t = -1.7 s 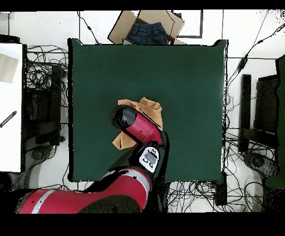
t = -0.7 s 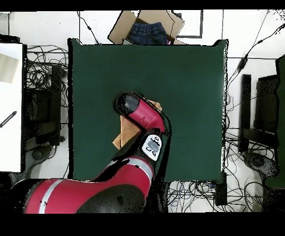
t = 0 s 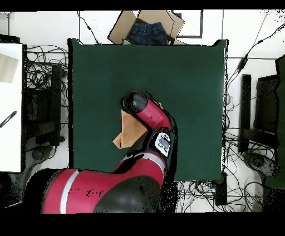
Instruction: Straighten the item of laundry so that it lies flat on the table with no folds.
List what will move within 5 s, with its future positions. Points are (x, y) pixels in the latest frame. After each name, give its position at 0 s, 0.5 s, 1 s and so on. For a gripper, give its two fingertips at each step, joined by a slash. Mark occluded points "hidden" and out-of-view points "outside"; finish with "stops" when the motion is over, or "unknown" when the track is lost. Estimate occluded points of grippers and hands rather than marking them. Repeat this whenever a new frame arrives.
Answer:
tan towel: (138, 121) (138, 121) (138, 121) (138, 121) (138, 120) (138, 120) (135, 120) (131, 116) (133, 114) (136, 114) (138, 114)
gripper: (138, 99)/(140, 106) (139, 104)/(139, 104) (139, 104)/(139, 104) (136, 106)/(136, 107) (136, 108)/(136, 108) (137, 110)/(137, 110) (122, 114)/(123, 114) (120, 114)/(120, 115) (126, 118)/(126, 118) (129, 119)/(129, 119) (136, 116)/(137, 116)

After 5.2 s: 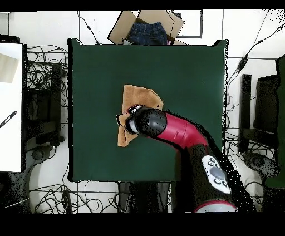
tan towel: (139, 114) (141, 114) (141, 115) (140, 115) (141, 115) (143, 115) (145, 116) (146, 117) stops
gripper: (140, 116)/(140, 117) (144, 121)/(144, 121) (142, 120)/(142, 120) (145, 126)/(145, 126) (146, 122)/(146, 123) (147, 121)/(147, 121) (151, 124)/(152, 124) (157, 125)/(157, 125) (157, 125)/(157, 125) (157, 127)/(157, 127) (161, 132)/(162, 132)

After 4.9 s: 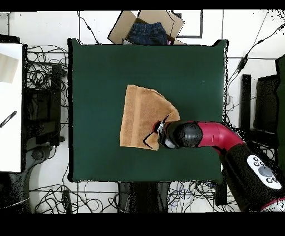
tan towel: (148, 118) (148, 119) (155, 120) (160, 119) (160, 119) (160, 119) (161, 118) (161, 119) (162, 119) (163, 119) (163, 120)
gripper: (160, 130)/(160, 130) (167, 134)/(167, 134) (173, 132)/(173, 132) (175, 129)/(175, 129) (173, 129)/(173, 129) (166, 129)/(167, 129) (163, 127)/(163, 127) (163, 127)/(163, 127) (165, 129)/(165, 129) (172, 130)/(172, 130) (168, 139)/(168, 139)

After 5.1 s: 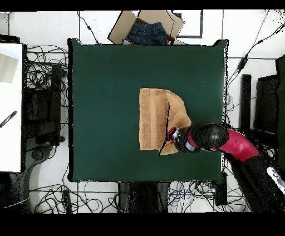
tan towel: (163, 121) (166, 119) (166, 116) (163, 115) (164, 115) (166, 116) stops
gripper: (168, 140)/(169, 140) (183, 128)/(183, 128) (180, 117)/(180, 117) (165, 117)/(165, 117) (171, 119)/(172, 119) (187, 131)/(187, 131) (185, 130)/(185, 130) (174, 125)/(180, 129) (170, 126)/(176, 129) (173, 126)/(181, 128) (179, 113)/(188, 114)

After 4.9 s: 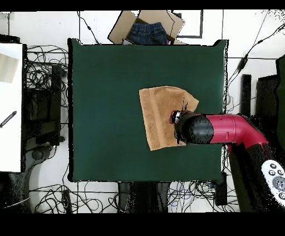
gripper: (179, 114)/(188, 115) (180, 111)/(190, 112) (179, 112)/(188, 113) (175, 112)/(185, 113) (166, 106)/(176, 105) (171, 104)/(180, 104) (167, 107)/(176, 107) (167, 107)/(176, 109) (162, 108)/(170, 110) (147, 111)/(156, 113) (130, 114)/(139, 115)

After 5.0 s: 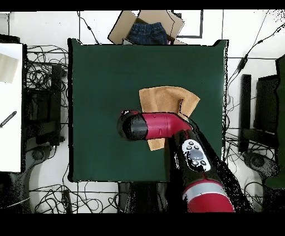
gripper: (131, 114)/(139, 115) (132, 116)/(140, 118) (136, 119)/(143, 121) (137, 119)/(145, 121) (140, 119)/(148, 121) (144, 117)/(152, 120) (145, 119)/(153, 121) (145, 119)/(153, 121) (145, 119)/(153, 121) (149, 118)/(151, 119) (150, 118)/(150, 118)

